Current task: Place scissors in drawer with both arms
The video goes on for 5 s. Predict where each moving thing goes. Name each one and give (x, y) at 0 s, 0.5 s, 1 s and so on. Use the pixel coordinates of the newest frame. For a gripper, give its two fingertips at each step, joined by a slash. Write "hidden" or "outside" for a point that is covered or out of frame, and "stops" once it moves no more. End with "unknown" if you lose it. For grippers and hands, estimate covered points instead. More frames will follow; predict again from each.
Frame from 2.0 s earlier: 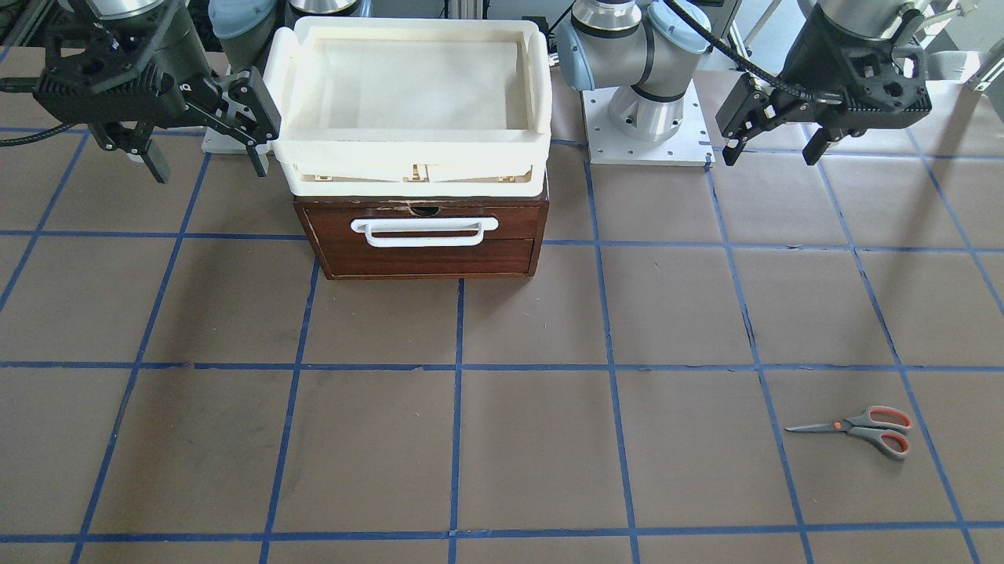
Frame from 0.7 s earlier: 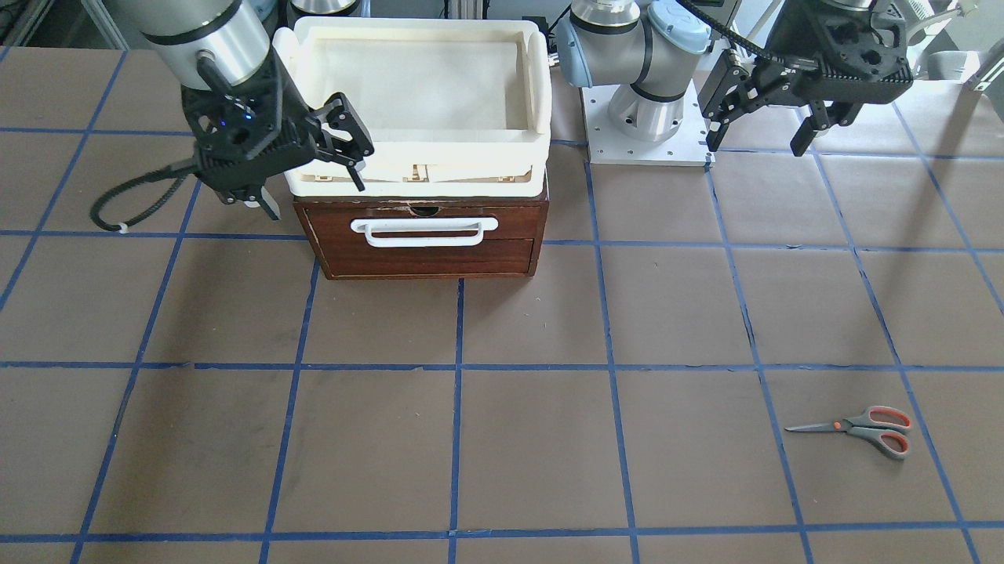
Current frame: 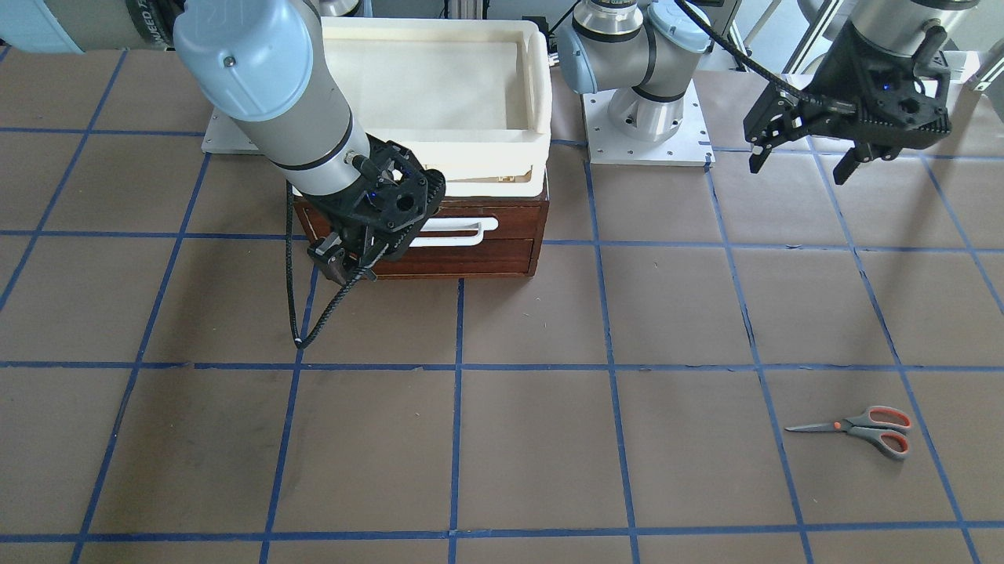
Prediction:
robot's left gripper: (832, 182)/(755, 171) (879, 232)/(804, 215) (899, 294)/(828, 260) (909, 346)/(853, 296) (899, 393)/(861, 337) (892, 419)/(866, 364) (877, 438)/(855, 383) (871, 453)/(850, 399) (865, 454)/(846, 404) stops
robot's right gripper: (414, 213)/(373, 272) (410, 212)/(400, 280) (428, 218)/(429, 282) (415, 227)/(420, 284) (413, 228)/(418, 284) (412, 228)/(417, 283) (413, 231)/(418, 283) (412, 230)/(417, 281) (412, 234)/(417, 282) (414, 244)/(418, 285) (419, 261)/(422, 293)

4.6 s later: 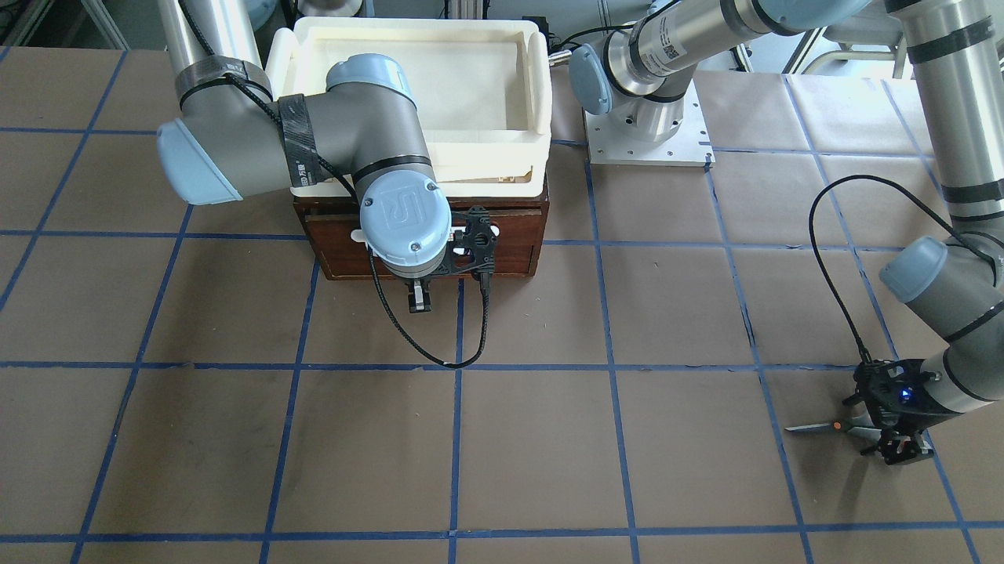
scissors with orange-grey handles: (863, 431) (865, 431) (867, 432) (868, 428) (868, 419) (862, 406) (841, 384) (820, 362) (786, 340) (698, 316) (610, 291)
wooden drawer with white handle: (424, 210) (425, 221) (426, 232) (426, 244) (425, 256) (424, 266) (426, 270) stops
robot's left gripper: (862, 452)/(844, 406) (860, 450)/(845, 410) (856, 443)/(848, 422) (869, 441)/(861, 421) (870, 437)/(862, 417) (862, 415)/(855, 394) (840, 388)/(833, 367) (818, 368)/(811, 346) (784, 349)/(777, 327) (708, 327)/(702, 305) (603, 303)/(598, 282)
robot's right gripper: (415, 246)/(418, 285) (420, 266)/(423, 297) (424, 292)/(427, 324) (426, 312)/(429, 344) (425, 329)/(429, 362) (420, 341)/(424, 375) (422, 352)/(426, 386) (412, 348)/(416, 399) (371, 299)/(348, 373) (317, 200)/(250, 257) (313, 154)/(229, 186)

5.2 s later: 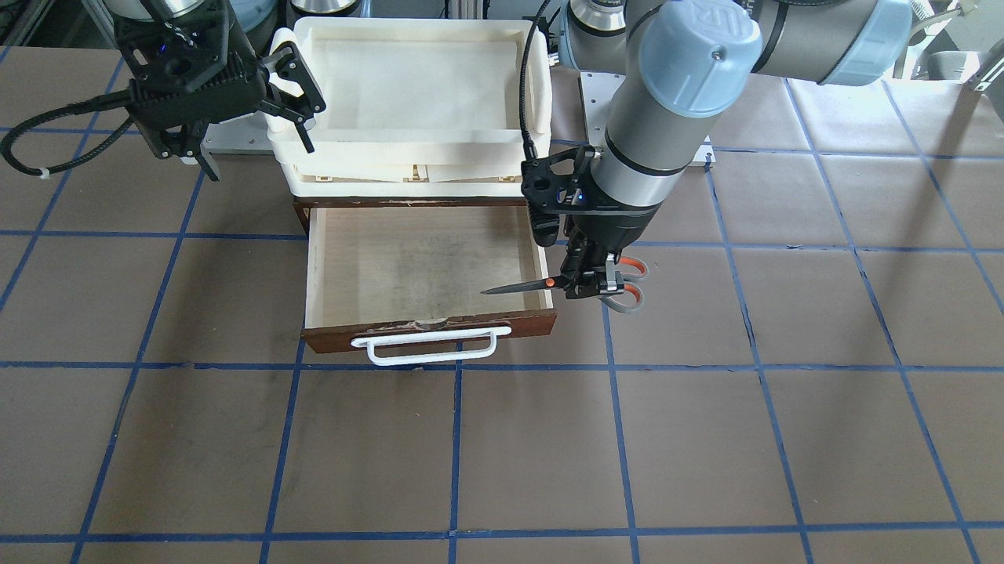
scissors with orange-grey handles: (582, 284) (527, 270) (483, 262) (466, 273) (464, 296) stops
robot's left gripper: (571, 294)/(566, 272) (508, 272)/(503, 252) (475, 273)/(471, 253) (459, 277)/(453, 254) (469, 286)/(450, 231) (520, 298)/(488, 241) (627, 307)/(566, 257) (736, 306)/(657, 280) (774, 283)/(697, 277) (782, 247)/(711, 249) (776, 225)/(705, 227)
robot's right gripper: (309, 148)/(222, 173) (300, 146)/(211, 163) (291, 146)/(199, 160) (286, 147)/(194, 160) (287, 148)/(195, 161) (288, 148)/(196, 161) (288, 149)/(197, 162) (289, 149)/(197, 162) (289, 149)/(197, 162) (289, 152)/(197, 165) (287, 163)/(194, 176)

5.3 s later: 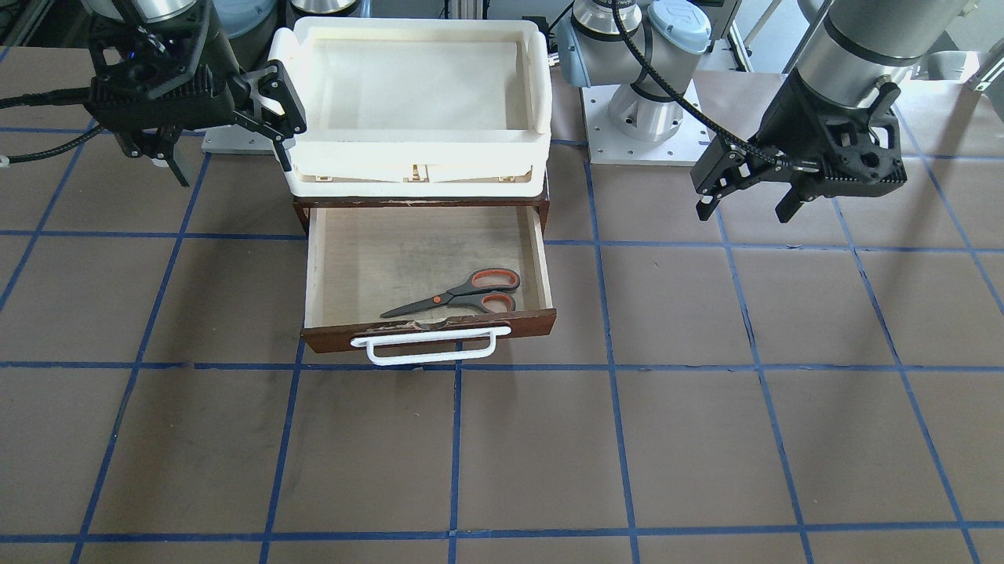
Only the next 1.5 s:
robot's left gripper: (773, 218)/(701, 216) (762, 209)/(690, 203) stops

